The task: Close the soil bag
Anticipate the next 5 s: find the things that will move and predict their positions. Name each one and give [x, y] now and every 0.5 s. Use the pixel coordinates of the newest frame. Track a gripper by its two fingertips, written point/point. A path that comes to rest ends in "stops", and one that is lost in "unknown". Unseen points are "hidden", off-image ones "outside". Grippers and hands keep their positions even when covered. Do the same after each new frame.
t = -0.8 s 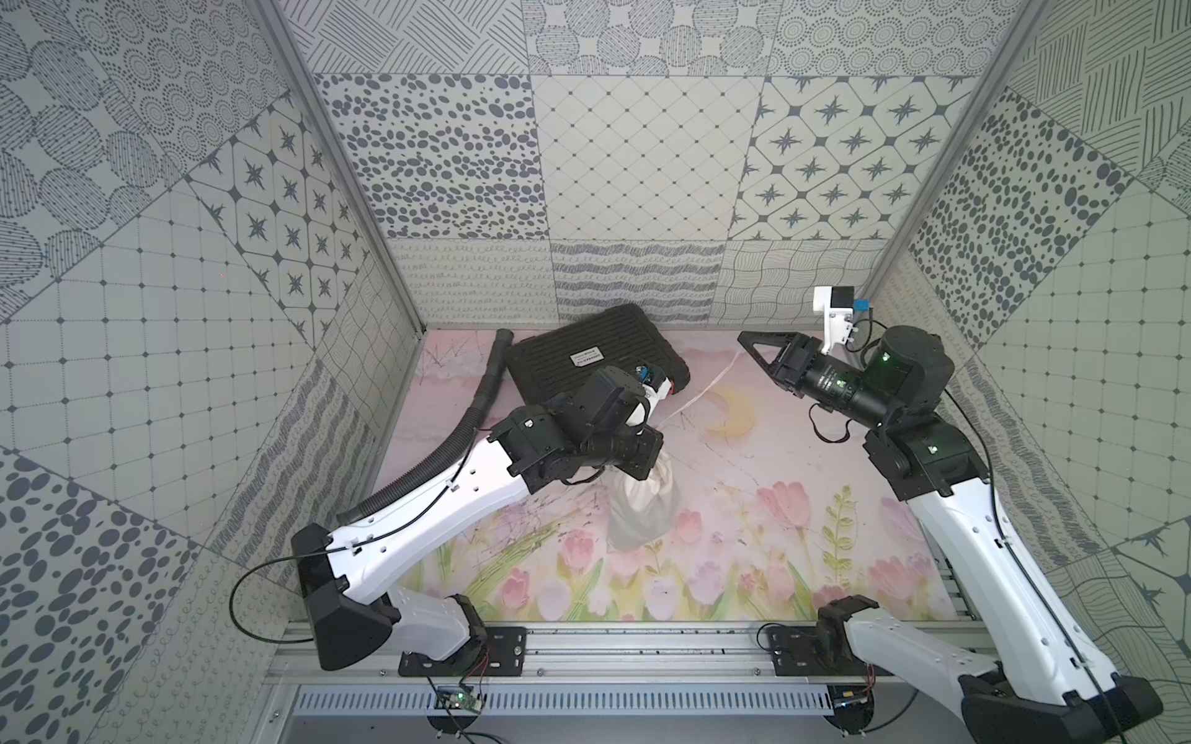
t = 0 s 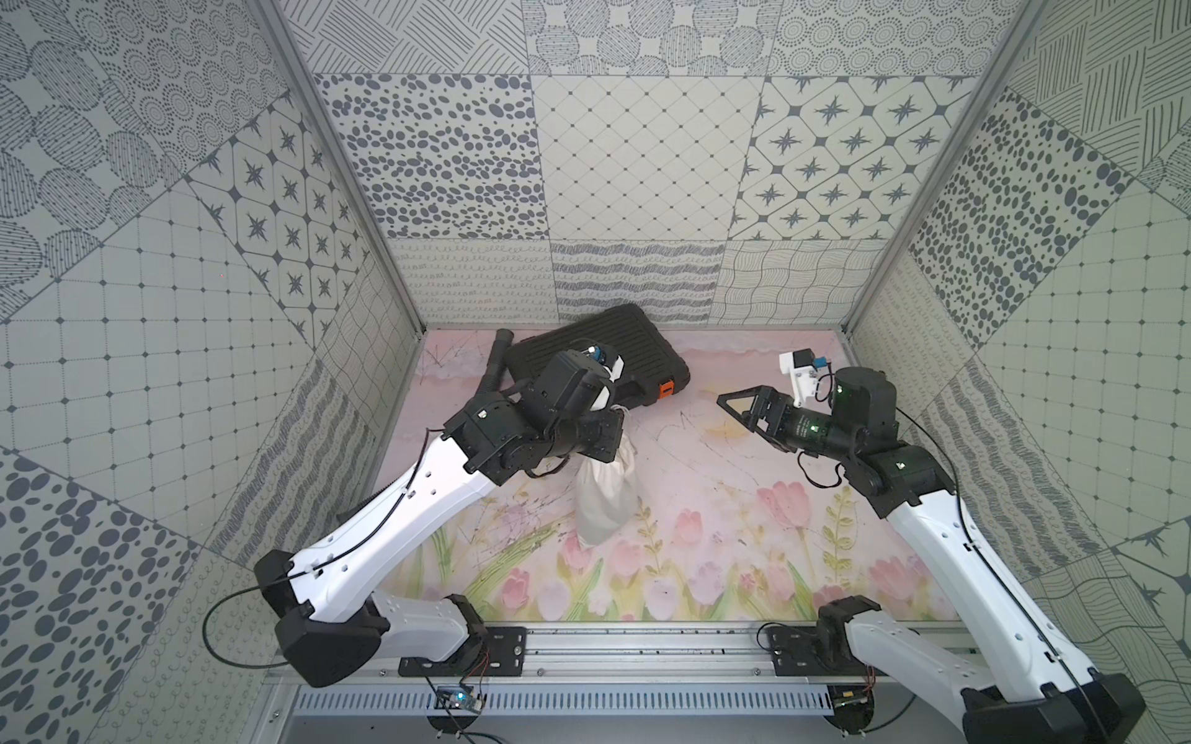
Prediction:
white cloth drawstring bag: [607, 485] [583, 463] [545, 450] [542, 448] [532, 451] [517, 454] [512, 456] [506, 456] [501, 453] [495, 451] [489, 448]
robot's left gripper: [614, 425]/[618, 426] [578, 398]/[582, 398] [545, 383]/[549, 383] [529, 378]/[532, 377] [519, 384]/[523, 383] [503, 389]/[506, 389] [501, 393]/[505, 392] [479, 402]/[527, 391] [474, 404]/[522, 392] [452, 401]/[504, 387] [446, 401]/[498, 386]
robot's right gripper: [719, 400]/[741, 416] [713, 414]/[738, 430] stops

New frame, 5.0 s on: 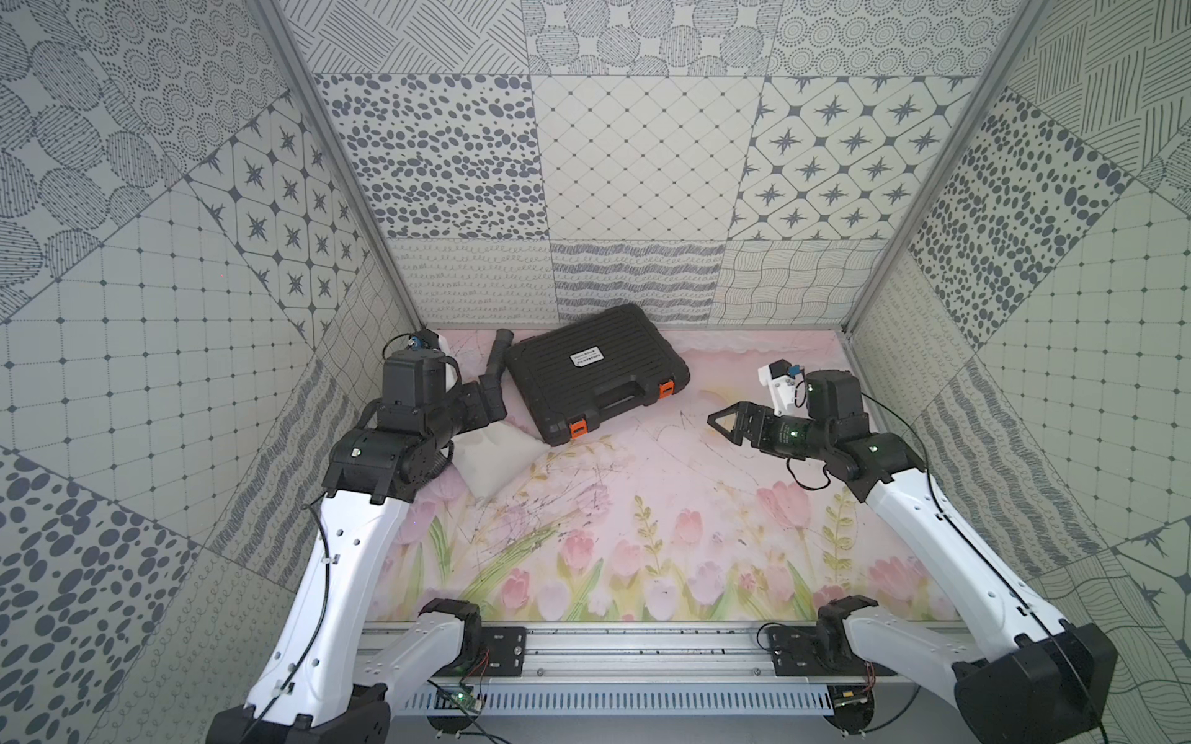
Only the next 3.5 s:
white cloth drawstring bag: [489, 448] [488, 445] [486, 439] [485, 438] [484, 435] [485, 431] [489, 420] [489, 413]
robot's left gripper: [446, 401]/[498, 386] [447, 422]/[499, 408] [455, 436]/[506, 427] [461, 446]/[508, 439] [459, 454]/[504, 445] [474, 449]/[514, 443] [480, 435]/[519, 432] [486, 427]/[527, 427]
robot's right gripper: [708, 420]/[738, 430] [736, 392]/[780, 392] [762, 409]/[809, 408] [761, 422]/[805, 421] [754, 419]/[795, 417] stops

